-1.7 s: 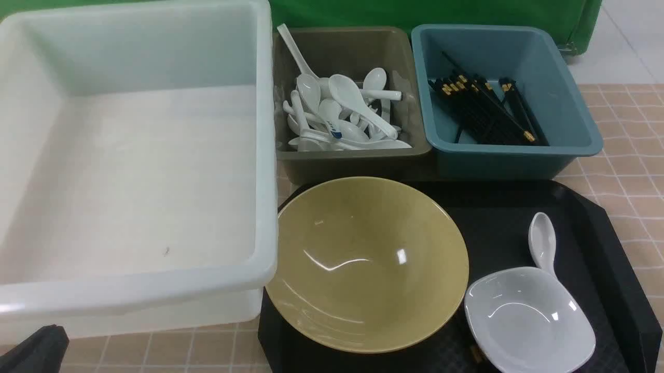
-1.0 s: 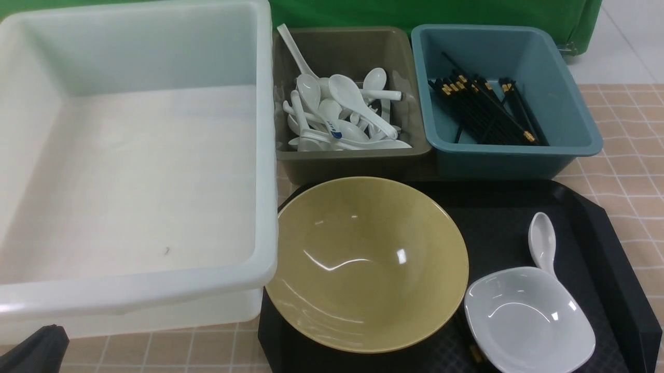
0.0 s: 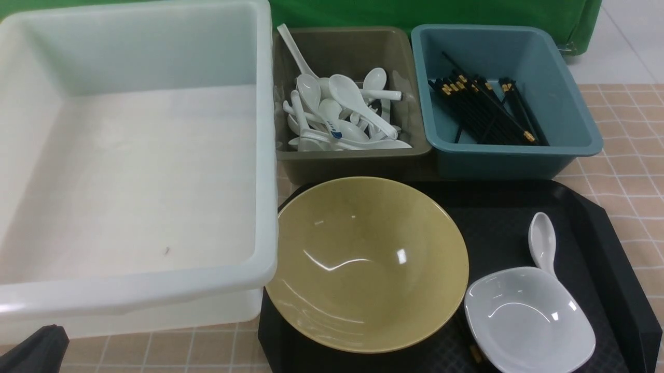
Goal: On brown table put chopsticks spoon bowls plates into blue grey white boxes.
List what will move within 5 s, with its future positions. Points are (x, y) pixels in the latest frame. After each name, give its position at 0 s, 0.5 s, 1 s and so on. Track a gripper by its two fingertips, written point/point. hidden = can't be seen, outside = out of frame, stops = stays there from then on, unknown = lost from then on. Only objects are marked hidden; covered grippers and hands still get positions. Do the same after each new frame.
large yellow bowl: (365, 264) (365, 264) (365, 264) (365, 264) (365, 264) (365, 264) (366, 264) (376, 266) (400, 270) (402, 271) (414, 218)
small white dish: (529, 320) (529, 320) (529, 320) (529, 320) (529, 320) (529, 320) (529, 320) (530, 320) (530, 320) (532, 320) (544, 323)
robot's left gripper: (59, 333)/(60, 333) (11, 278)/(11, 278) outside outside outside (282, 156)/(282, 156) (399, 241)/(400, 242) (477, 277)/(477, 277) (440, 215)/(457, 232) (347, 189)/(375, 219) (372, 194)/(376, 198)
robot's right gripper: outside outside outside outside outside (601, 320)/(603, 318) (586, 286)/(589, 284) (589, 284)/(592, 282) (608, 273)/(611, 271) stops

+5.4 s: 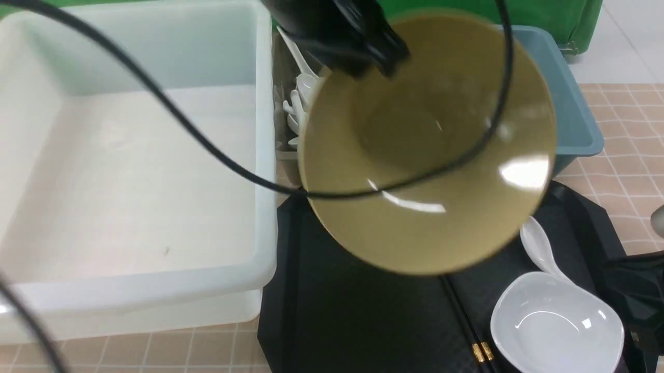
large yellow bowl: (427, 143) (130, 146) (88, 196) (62, 210) (57, 212) stops
small white dish: (557, 324) (559, 326) (559, 326) (559, 326) (559, 326) (559, 326) (560, 317) (560, 301) (561, 285) (365, 164) (232, 168)
white soup spoon: (556, 270) (556, 270) (556, 270) (556, 270) (556, 270) (556, 270) (553, 270) (548, 270) (544, 269) (538, 276) (536, 278)
robot's left gripper: (356, 59)/(356, 60) (2, 90)/(2, 90) outside/(1, 180) outside (49, 197)/(55, 195) (2, 149)/(8, 147) (55, 124)/(63, 126) outside/(7, 246) outside stops
robot's right gripper: (606, 277)/(610, 275) (605, 276)/(609, 274) (603, 274)/(607, 272) (604, 271)/(608, 269) (604, 271)/(608, 269) (600, 286)/(608, 282) (573, 299)/(607, 280) (562, 316)/(594, 303) (589, 280)/(596, 278) (453, 138)/(458, 136) (230, 119)/(236, 115)

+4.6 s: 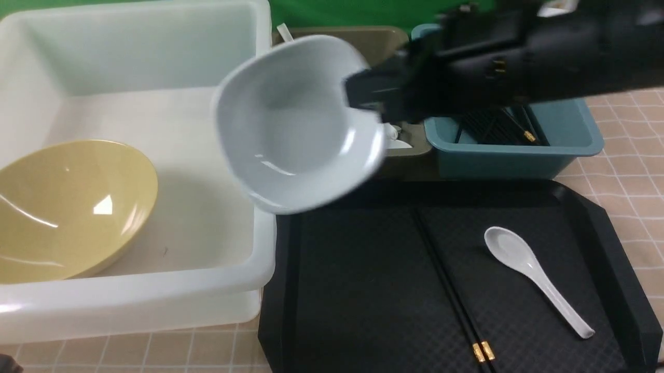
large yellow bowl: (57, 212) (50, 211) (53, 200) (55, 195) stops
small white dish: (300, 124) (208, 184) (193, 228) (191, 244) stops
white soup spoon: (536, 278) (536, 278) hidden (545, 273) (549, 272) (538, 277) (445, 146) (361, 48) (344, 75) (340, 79) (340, 79)
black chopstick with gold band: (451, 294) (451, 294) (451, 294) (451, 294) (451, 294) (451, 294) (451, 294) (451, 294) (451, 294) (439, 295) (393, 300)
robot's right gripper: (344, 91)/(349, 89) (224, 136)/(229, 133) (203, 200)/(213, 191) (227, 123)/(255, 98) (548, 179)/(579, 164) (531, 301)/(556, 288) (488, 230)/(498, 225) (343, 52)/(358, 43) (439, 151)/(458, 140) (465, 311)/(486, 299) (457, 303)/(473, 295)

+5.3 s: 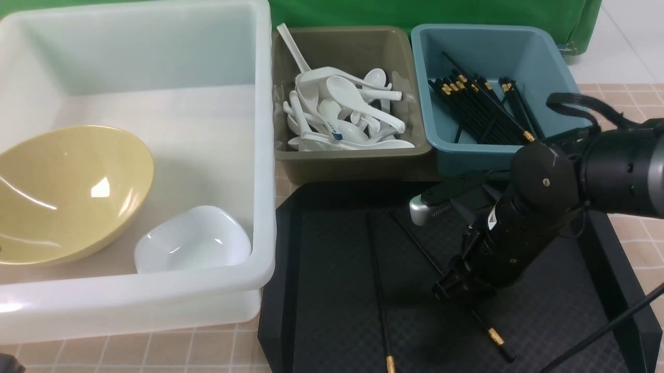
black chopstick with gold band: (452, 287) (457, 243) hidden (479, 91) (481, 91) (481, 91) (481, 91) (481, 91) (482, 100) stops
black chopstick with gold band: (380, 300) (380, 300) (380, 300) (380, 300) (380, 300) (392, 292) (446, 225) (486, 91) (481, 103) stops
robot's right gripper: (458, 300)/(474, 291) (468, 270)/(472, 267) outside (493, 99)/(519, 90) (380, 277)/(404, 264) (382, 290)/(392, 284) (424, 214)/(427, 211) outside outside (583, 176)/(586, 174) outside/(631, 370)

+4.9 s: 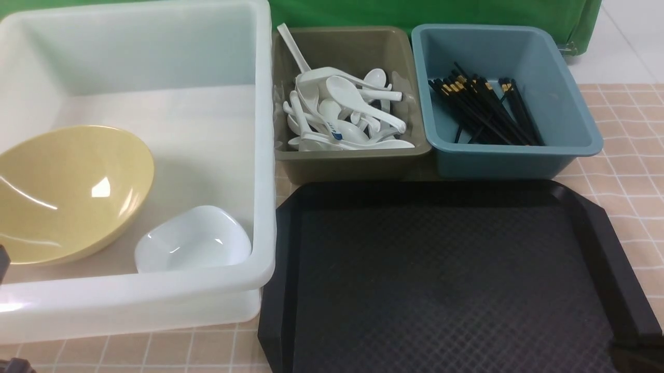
robot's left gripper: outside outside outside outside outside outside (48, 335)/(55, 335) (59, 331)/(65, 331) stops
robot's right gripper: (613, 355)/(615, 352) (654, 301)/(658, 298) outside outside outside stops

